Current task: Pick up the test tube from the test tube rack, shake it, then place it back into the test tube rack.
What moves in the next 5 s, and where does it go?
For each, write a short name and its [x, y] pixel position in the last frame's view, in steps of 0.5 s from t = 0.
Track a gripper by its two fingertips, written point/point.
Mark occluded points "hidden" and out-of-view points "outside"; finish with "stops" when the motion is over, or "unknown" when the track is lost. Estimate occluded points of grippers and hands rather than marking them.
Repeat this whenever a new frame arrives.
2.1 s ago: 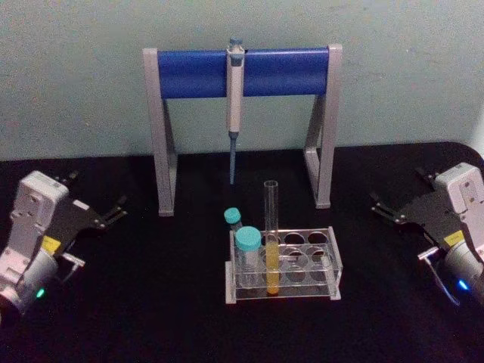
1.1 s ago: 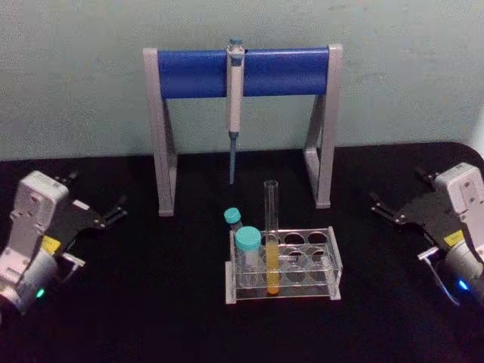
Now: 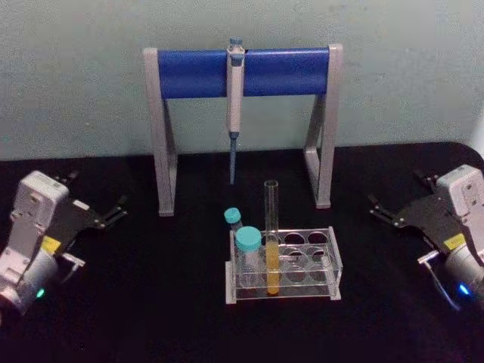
glass test tube with orange liquid: [271, 238] [271, 238] [271, 238] [271, 238] [271, 238] [271, 238] [271, 238] [273, 237] [275, 236] [277, 234] [280, 221]
robot's right gripper: [373, 198]/[417, 173] [345, 218]/[387, 191] [304, 236]/[340, 207] [276, 233]/[309, 204] [258, 219]/[290, 194] [256, 219]/[287, 194] [259, 216]/[285, 195] [266, 210]/[278, 201] [269, 209]/[277, 202] [268, 209]/[276, 202] [269, 204]/[277, 195]

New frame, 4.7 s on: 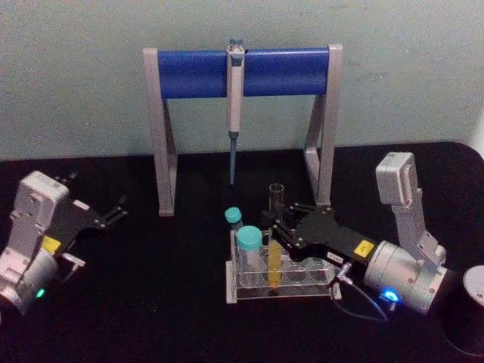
glass test tube with orange liquid: [275, 236] [283, 211] [290, 185] [303, 169] [315, 170] [309, 168] [304, 167] [318, 174] [309, 188] [301, 183] [307, 164]
robot's right gripper: [267, 212]/[274, 204] [273, 189]/[282, 180] [287, 154]/[295, 147] [296, 141]/[305, 134] [314, 159]/[323, 152] [280, 166]/[289, 158] [295, 143]/[304, 136] [316, 146]/[325, 139] [306, 173]/[315, 165] [285, 151]/[294, 143] [303, 139]/[312, 133]

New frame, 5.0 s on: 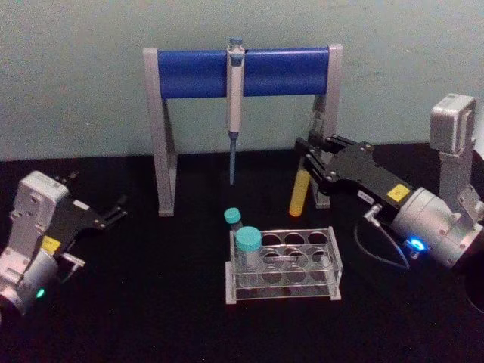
glass test tube with orange liquid: [307, 164] [326, 178] [303, 175] [295, 171] [300, 169] [300, 169] [296, 177] [290, 195] [286, 209] [280, 218] [274, 227]
robot's right gripper: [303, 139]/[312, 133] [320, 156]/[329, 148] [285, 167]/[294, 159] [289, 145]/[298, 138] [296, 144]/[305, 137] [295, 144]/[304, 137] [292, 149]/[301, 141] [284, 173]/[292, 164] [278, 188]/[286, 179] [274, 192]/[282, 184] [266, 204]/[273, 196]

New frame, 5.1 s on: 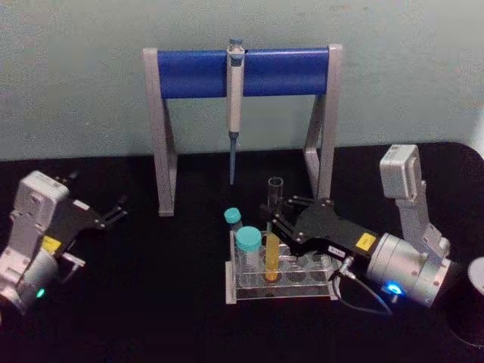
glass test tube with orange liquid: [273, 229] [271, 237] stops
robot's right gripper: [265, 206]/[273, 198] [262, 213]/[270, 205] [264, 215]/[271, 207] [264, 215]/[271, 207] [256, 221]/[276, 200] [251, 227]/[282, 195] [264, 192]/[299, 160] [341, 156]/[390, 139] [356, 206]/[403, 194] [354, 222]/[399, 211] [354, 221]/[400, 211]

